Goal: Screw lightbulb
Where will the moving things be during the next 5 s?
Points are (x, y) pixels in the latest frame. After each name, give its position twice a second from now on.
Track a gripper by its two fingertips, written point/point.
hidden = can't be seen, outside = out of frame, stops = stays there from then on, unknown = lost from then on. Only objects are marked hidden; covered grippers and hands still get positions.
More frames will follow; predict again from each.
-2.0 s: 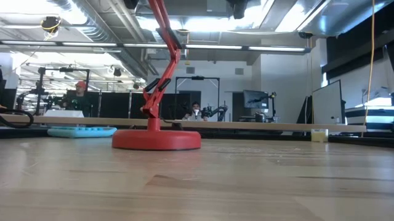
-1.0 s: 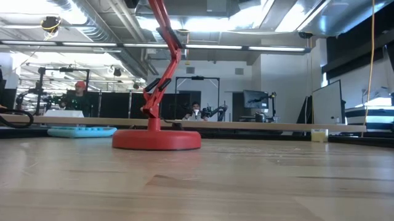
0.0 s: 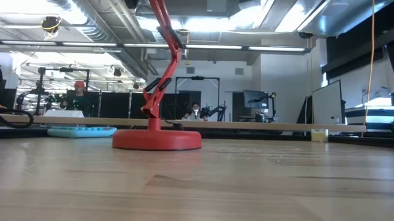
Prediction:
white light bulb: hidden hidden hidden (280, 68) (285, 110) (292, 131) (286, 133) (257, 132) (220, 131) (238, 131) (261, 132)
left gripper: outside outside outside (83, 14)/(117, 6) (82, 19)/(118, 12) (81, 22)/(119, 16) (81, 22)/(119, 16) (82, 20)/(119, 12) (85, 18)/(118, 6) (83, 16)/(94, 1) (72, 34)/(99, 3)
right gripper: outside outside outside (277, 64)/(285, 63) (285, 108)/(291, 106) (295, 134)/(297, 129) (288, 108)/(296, 97) (280, 67)/(291, 51) (280, 36)/(284, 15) (292, 7)/(327, 23) (305, 0)/(335, 33)

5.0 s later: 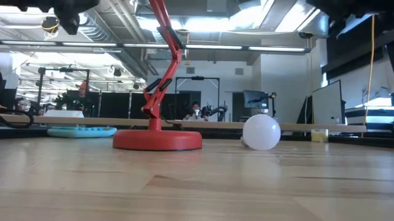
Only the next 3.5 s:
white light bulb: (261, 132) (257, 132) (243, 132) (228, 131) (241, 132) (250, 132) (240, 132) (233, 131)
left gripper: (72, 34)/(99, 3) (68, 45)/(95, 20) (73, 57)/(98, 33) (78, 70)/(102, 45) (79, 75)/(106, 53) (79, 80)/(110, 59) stops
right gripper: (305, 0)/(335, 33) (320, 0)/(337, 40) (318, 16)/(335, 54) (316, 32)/(333, 68) (312, 45)/(332, 76) (309, 55)/(332, 82) stops

